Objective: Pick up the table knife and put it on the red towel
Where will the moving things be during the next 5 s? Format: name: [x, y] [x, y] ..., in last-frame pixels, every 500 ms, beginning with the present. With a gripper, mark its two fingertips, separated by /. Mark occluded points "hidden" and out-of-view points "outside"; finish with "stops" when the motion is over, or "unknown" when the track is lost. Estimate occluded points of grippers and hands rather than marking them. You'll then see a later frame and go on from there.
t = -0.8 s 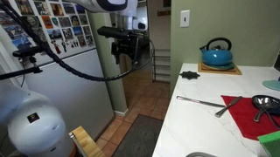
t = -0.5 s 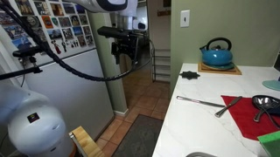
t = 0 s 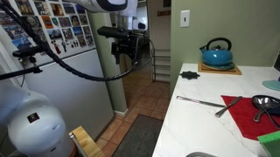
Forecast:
gripper: [133, 69]/[119, 65] [133, 69]/[119, 65] [137, 67]/[123, 63] [155, 68]/[138, 62] [186, 76]/[166, 68] [223, 93]/[198, 84] [228, 98]/[204, 89] [230, 101]/[206, 92] [233, 115]/[211, 103] [235, 118]/[213, 107] [234, 118]/[215, 109]

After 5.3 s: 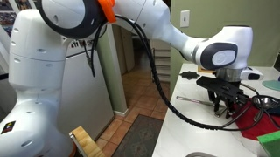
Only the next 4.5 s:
silver table knife: [228, 107] [228, 107] [235, 107] [245, 107] [248, 108] [246, 110] [244, 112] stops
gripper: [229, 118]/[217, 111] [223, 116]/[218, 113] [231, 115]/[225, 113] [246, 118]/[239, 116] [255, 116]/[247, 116] [250, 114]/[242, 113] [250, 123]/[243, 122] [255, 124]/[240, 121] [253, 112]/[224, 105] [238, 96]/[212, 87]

